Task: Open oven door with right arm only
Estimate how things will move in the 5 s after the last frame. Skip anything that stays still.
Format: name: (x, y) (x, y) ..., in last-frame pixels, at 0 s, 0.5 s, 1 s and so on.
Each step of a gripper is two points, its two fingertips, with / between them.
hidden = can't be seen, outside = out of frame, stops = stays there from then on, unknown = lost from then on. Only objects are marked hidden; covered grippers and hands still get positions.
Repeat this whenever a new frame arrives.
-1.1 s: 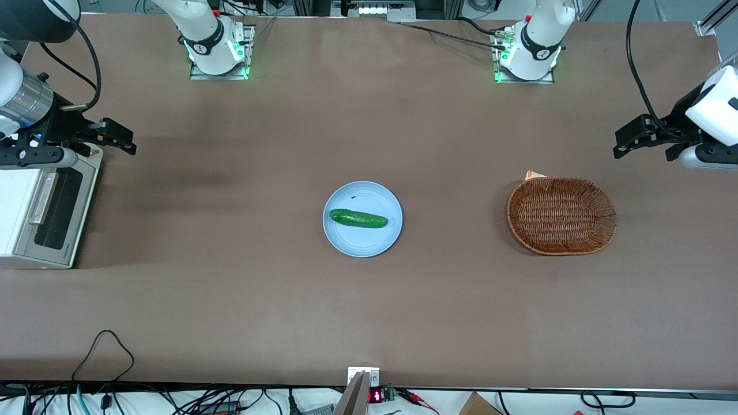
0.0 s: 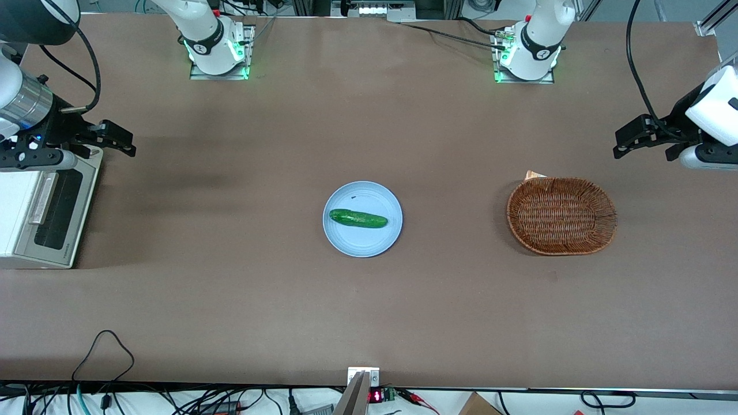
gripper: (90, 155)/(132, 153) (91, 156)/(133, 153) (93, 155)/(134, 152) (111, 156)/(126, 155) (117, 153)/(118, 153) (97, 142)/(98, 142) (70, 167)/(70, 167) (46, 195)/(46, 195) (39, 205)/(39, 205) stops

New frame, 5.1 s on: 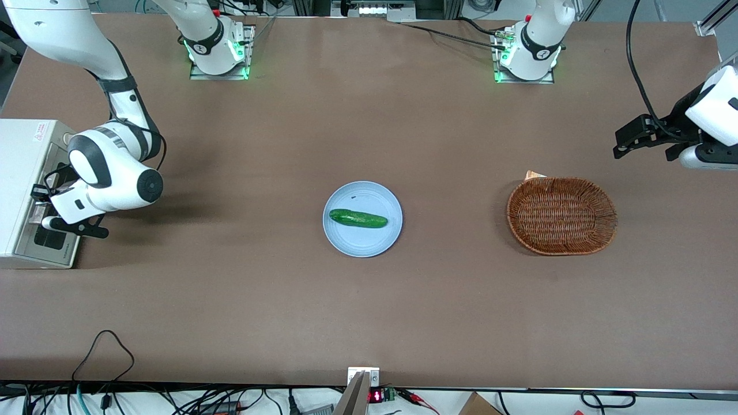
glass oven door: (55, 210) (60, 210) (68, 210) (79, 211) (89, 213) (98, 215) stops
gripper: (41, 204)/(41, 204) (46, 204)/(46, 204) (67, 205)/(67, 205) (93, 209)/(93, 209) (114, 214)/(115, 214) (130, 219)/(130, 219) (137, 218)/(137, 218) (142, 215)/(143, 215) (152, 214)/(155, 215) (137, 204)/(167, 209) (127, 193)/(166, 199)

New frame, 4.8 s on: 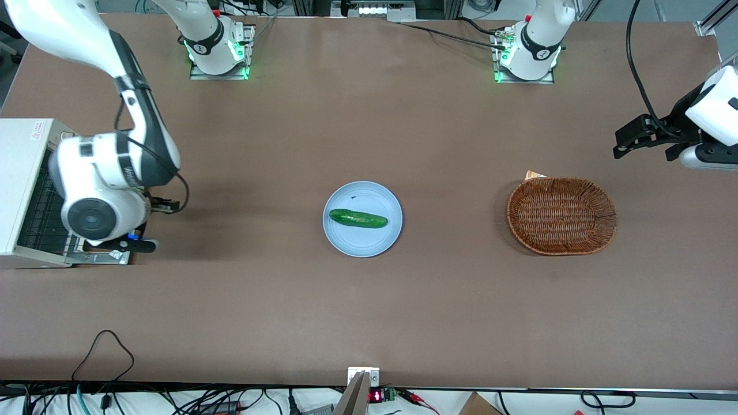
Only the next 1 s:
gripper: (129, 198)/(168, 203) (122, 185)/(159, 193) (108, 164)/(147, 169)

